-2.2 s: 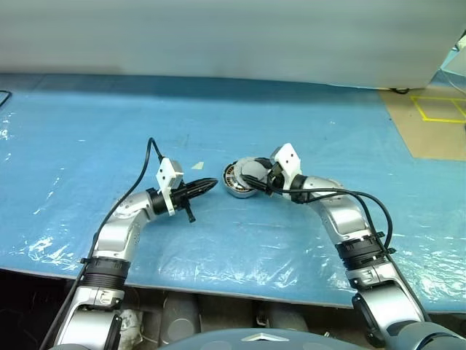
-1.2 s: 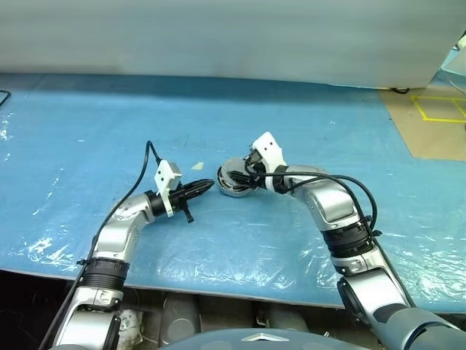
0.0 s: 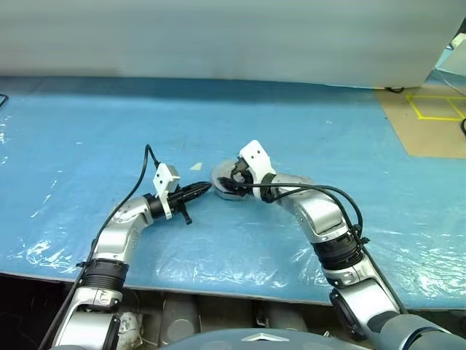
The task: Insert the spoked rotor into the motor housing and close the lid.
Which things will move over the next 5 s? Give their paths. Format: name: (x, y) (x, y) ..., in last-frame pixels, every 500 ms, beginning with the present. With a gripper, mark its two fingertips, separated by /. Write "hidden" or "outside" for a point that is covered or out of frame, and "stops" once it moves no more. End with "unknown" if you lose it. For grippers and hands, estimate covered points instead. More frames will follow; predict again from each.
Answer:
round silver lid: (227, 176) (228, 182) (233, 181) (232, 180) (230, 180) (225, 185) (228, 182) (228, 182) (231, 184) stops
right gripper: (218, 179)/(235, 163) (218, 187)/(232, 168) (224, 185)/(237, 166) (222, 180)/(238, 165) (219, 176)/(237, 165) (215, 190)/(229, 171) (219, 188)/(231, 168) (218, 187)/(231, 167) (221, 189)/(234, 170) stops

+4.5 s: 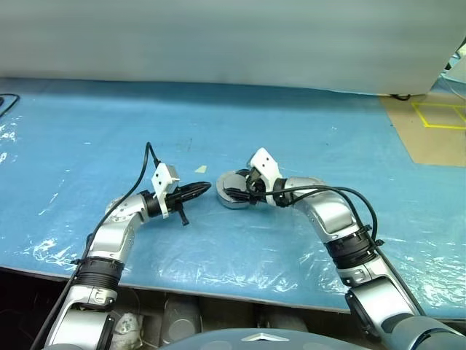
round silver lid: (233, 187) (231, 187) (229, 187) (228, 188) (230, 189) (232, 190) (234, 190) (234, 190) (233, 191) (228, 193) (222, 187)
round metal motor housing: (234, 191) (232, 191) (231, 192) (230, 192) (232, 193) (233, 194) (234, 195) (234, 195) (233, 195) (229, 197) (223, 192)
left gripper: (211, 184)/(210, 183) (211, 185)/(209, 184) (210, 186)/(209, 184) (212, 185)/(210, 183) (216, 185)/(214, 184) (220, 186)/(218, 184) (222, 187)/(220, 185) (221, 187)/(220, 185) (220, 187)/(218, 185) (216, 181)/(214, 180) (206, 163)/(205, 163)
right gripper: (224, 190)/(237, 172) (221, 190)/(235, 172) (218, 191)/(233, 173) (217, 192)/(232, 173) (219, 194)/(234, 174) (222, 197)/(237, 175) (225, 196)/(240, 175) (232, 191)/(244, 183) (234, 193)/(240, 197) (234, 193)/(238, 201) (230, 186)/(233, 196)

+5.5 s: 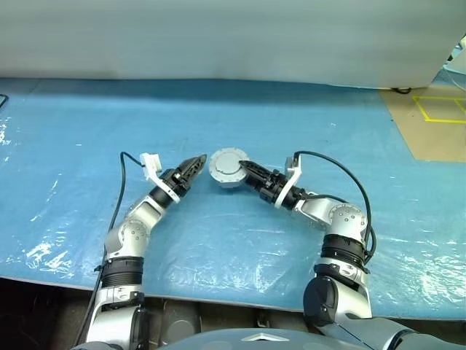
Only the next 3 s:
round silver lid: (229, 165) (229, 155) (225, 160) (224, 163) (220, 158) (190, 147) (145, 147)
round metal motor housing: (229, 170) (229, 158) (225, 163) (224, 166) (220, 162) (191, 150) (146, 151)
left gripper: (206, 155)/(205, 157) (213, 150)/(211, 155) (224, 151)/(220, 160) (226, 157)/(222, 164) (221, 152)/(217, 160) (189, 140)/(189, 149) (142, 140)/(144, 149)
right gripper: (239, 161)/(237, 174) (240, 152)/(237, 165) (235, 156)/(234, 170) (234, 158)/(233, 171) (241, 147)/(238, 163) (265, 115)/(255, 136) (256, 121)/(247, 141)

